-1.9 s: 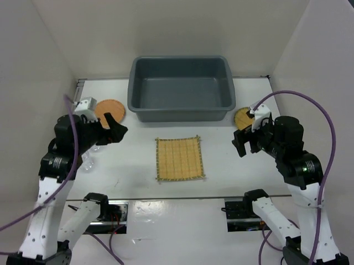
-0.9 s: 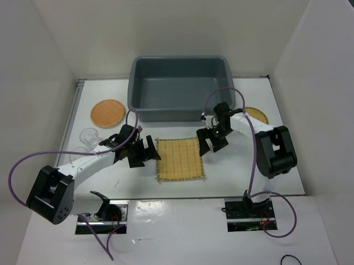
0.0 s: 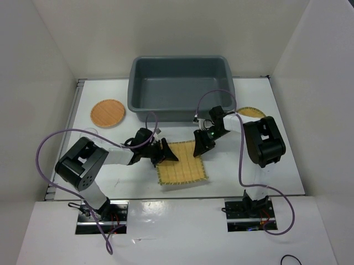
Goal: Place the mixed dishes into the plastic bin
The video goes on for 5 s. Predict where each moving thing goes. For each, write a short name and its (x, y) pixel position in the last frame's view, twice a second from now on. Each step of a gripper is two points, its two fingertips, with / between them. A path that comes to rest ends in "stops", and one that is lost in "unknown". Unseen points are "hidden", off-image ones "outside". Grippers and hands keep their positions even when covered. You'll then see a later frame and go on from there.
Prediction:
square bamboo tray: (180, 162) (184, 162) (205, 124) (206, 127) (199, 83) (197, 94) (196, 97) (195, 100) stops
robot's left gripper: (171, 165)/(178, 160) (173, 163)/(180, 160) (192, 122)/(193, 121) (194, 125)/(194, 125) (191, 61)/(192, 60) (187, 93)/(187, 93) (187, 95)/(187, 94) (183, 104)/(189, 94) (176, 99)/(185, 89) (158, 99)/(171, 91) (160, 78)/(176, 70)
robot's right gripper: (193, 156)/(197, 154) (201, 158)/(204, 157) (225, 129)/(228, 128) (227, 131)/(230, 131) (237, 129)/(241, 130) (243, 128)/(248, 130) (244, 129)/(250, 131) (248, 127)/(257, 130) (270, 130)/(276, 140) (265, 129)/(274, 139) (254, 119)/(258, 127)

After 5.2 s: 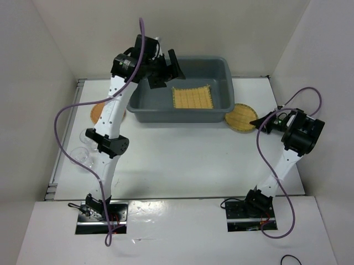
round yellow bamboo plate: (241, 117) (250, 120) (228, 100) (199, 85) (196, 93) (196, 98) stops
robot's left gripper: (167, 85)/(184, 77) (165, 87)/(182, 80) (142, 89)/(160, 82) (97, 134)/(115, 123) (92, 136)/(109, 123) (79, 116)/(97, 105) (88, 111)/(97, 99) (90, 114)/(98, 102) (98, 111)/(102, 99) (76, 101)/(86, 90) (80, 119)/(90, 108)
robot's right gripper: (250, 124)/(250, 124) (261, 126)/(261, 126) (255, 63)/(255, 63) (207, 87)/(207, 87) (205, 93)/(206, 93) (203, 89)/(212, 90) (216, 86)/(228, 82) (220, 97)/(234, 92) (223, 98)/(237, 92) (225, 100)/(240, 94) (225, 105)/(240, 98)

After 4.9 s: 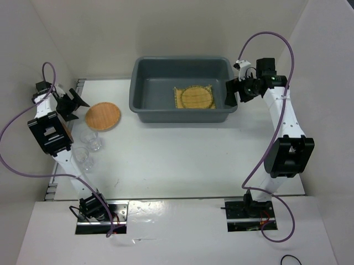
round orange woven plate: (103, 116) (104, 116) (109, 115) (121, 114) (122, 112) (108, 99) (125, 76) (174, 64) (198, 87) (196, 94) (192, 96)
robot's left gripper: (78, 117)/(88, 107) (85, 117)/(94, 107) (96, 114)/(103, 104) (115, 114)/(116, 106) (118, 112)/(118, 111) (109, 108)/(109, 108) (91, 48)/(91, 48) (178, 68)/(178, 68) (193, 86)/(193, 86) (189, 97)/(192, 95) (169, 77)/(182, 70)
robot's right gripper: (225, 103)/(240, 97) (225, 107)/(239, 100) (225, 107)/(240, 100) (227, 107)/(242, 101) (229, 106)/(245, 100) (229, 105)/(245, 100) (234, 108)/(251, 103) (244, 116)/(263, 114) (244, 123)/(263, 121) (246, 128)/(266, 127) (245, 129)/(265, 128)

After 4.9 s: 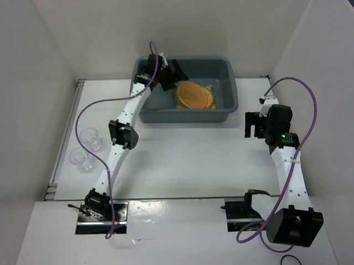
clear plastic cup: (91, 139) (91, 139) (93, 140) (93, 140) (92, 137) (92, 135) (97, 112) (135, 56) (150, 101) stops
robot's left gripper: (176, 86)/(187, 78) (103, 93)/(123, 85) (87, 145)/(105, 136) (88, 145)/(105, 137) (94, 128)/(111, 119) (97, 136)/(110, 131) (98, 101)/(98, 101) (146, 56)/(146, 56) (157, 101)/(158, 101) (146, 93)/(163, 93) (61, 127)/(78, 113)
robot's right gripper: (246, 129)/(266, 128) (241, 130)/(260, 127) (239, 129)/(258, 127) stops

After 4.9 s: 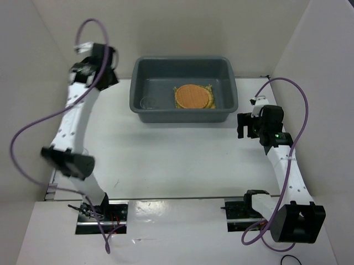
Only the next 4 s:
clear plastic cup: (82, 158) (80, 158) (80, 158) (81, 156) (79, 104) (128, 69) (152, 80) (149, 94) (150, 92)
robot's left gripper: (87, 90)/(108, 82) (72, 165)/(84, 149) (77, 159)/(88, 143) (86, 149)/(86, 149) (79, 98)/(79, 98) (125, 44)/(125, 44) (159, 79)/(159, 79) (154, 91)/(158, 90) (135, 58)/(152, 55)

